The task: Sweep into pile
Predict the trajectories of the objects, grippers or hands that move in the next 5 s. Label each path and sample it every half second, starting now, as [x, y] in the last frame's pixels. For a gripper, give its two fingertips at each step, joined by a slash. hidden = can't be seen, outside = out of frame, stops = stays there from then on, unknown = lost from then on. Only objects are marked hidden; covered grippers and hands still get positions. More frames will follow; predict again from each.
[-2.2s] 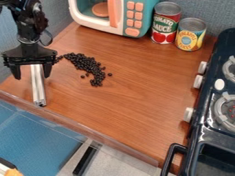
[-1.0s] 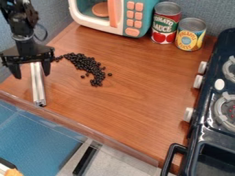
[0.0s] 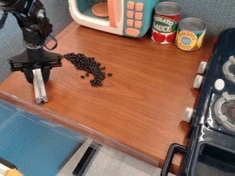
silver metal bar: [38, 76] [35, 69] [31, 65] [31, 64] [30, 62] [31, 62] [42, 62] [50, 60] [57, 59] [64, 58] [51, 41]
black robot gripper: [31, 83]/[45, 82] [28, 76]/[42, 74] [24, 73]/[38, 71] [24, 71]/[38, 70] [23, 69]/[37, 67] [25, 69]/[39, 68] [36, 68]/[49, 68] [43, 67]/[57, 66] [51, 66]/[64, 65] [58, 65]/[71, 64] [46, 47]/[59, 47]

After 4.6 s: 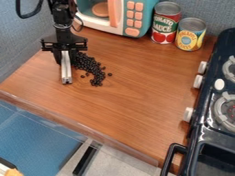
silver metal bar: [65, 58] [48, 37] [42, 29] [54, 36] [59, 25] [61, 31] [56, 40] [55, 43] [58, 42] [61, 44] [61, 48]
black robot gripper: [59, 64]/[73, 64] [42, 43]/[56, 43] [37, 34]/[50, 35] [48, 38]/[59, 42] [54, 26]/[64, 31] [57, 32]/[65, 37] [53, 39]/[61, 44] [52, 42]/[60, 47] [55, 42]/[63, 47] [58, 43]/[66, 49] [59, 47]/[67, 53]

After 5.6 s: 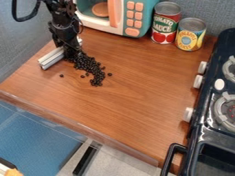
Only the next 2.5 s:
silver metal bar: [62, 52] [68, 55] [74, 58] [78, 63] [72, 49] [66, 35]
black beans: [88, 67] [89, 67] [91, 69] [94, 71] stops
black robot gripper: [59, 51]/[67, 57] [66, 54]/[73, 60] [71, 57]/[79, 63] [76, 61]/[84, 67] [69, 48]/[78, 54] [62, 35]/[71, 40]

